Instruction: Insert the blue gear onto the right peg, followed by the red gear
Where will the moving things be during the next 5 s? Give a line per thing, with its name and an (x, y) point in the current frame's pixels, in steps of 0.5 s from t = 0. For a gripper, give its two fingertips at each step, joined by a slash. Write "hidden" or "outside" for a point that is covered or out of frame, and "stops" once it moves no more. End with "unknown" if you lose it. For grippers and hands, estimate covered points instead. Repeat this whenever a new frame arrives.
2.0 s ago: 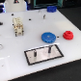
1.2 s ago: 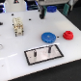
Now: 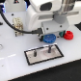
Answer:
blue gear: (49, 37) (50, 37) (51, 37) (53, 35) (54, 34) (53, 38) (52, 43) (51, 48) (51, 51) stops
robot gripper: (42, 40)/(62, 37) (44, 41)/(60, 38) (45, 41)/(60, 38) (47, 40)/(61, 36) (47, 39)/(63, 36) (46, 43)/(63, 40) (44, 48)/(61, 45) (43, 54)/(60, 50) (43, 57)/(60, 53) (43, 53)/(61, 50) (43, 44)/(64, 40)

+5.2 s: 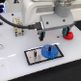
robot gripper: (42, 40)/(65, 36) (39, 29)/(59, 26) (39, 29)/(60, 26) (46, 33)/(67, 29) (52, 34)/(72, 30) (55, 32)/(75, 28) (57, 34)/(76, 30) (58, 36)/(77, 32) (59, 38)/(78, 34) (59, 39)/(77, 35) (59, 39)/(75, 35)

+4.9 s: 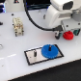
red gear: (68, 35) (68, 35) (70, 33) (71, 30) (65, 30) (59, 35) (56, 41) (53, 44) (50, 48) (50, 49) (50, 49)
robot gripper: (58, 39)/(76, 35) (62, 38)/(74, 36) (64, 36)/(75, 33) (65, 33)/(76, 30) (59, 34)/(71, 31) (52, 39)/(65, 36) (49, 44)/(62, 41) (46, 48)/(59, 45) (44, 51)/(57, 48) (44, 52)/(57, 49) (44, 52)/(57, 50)

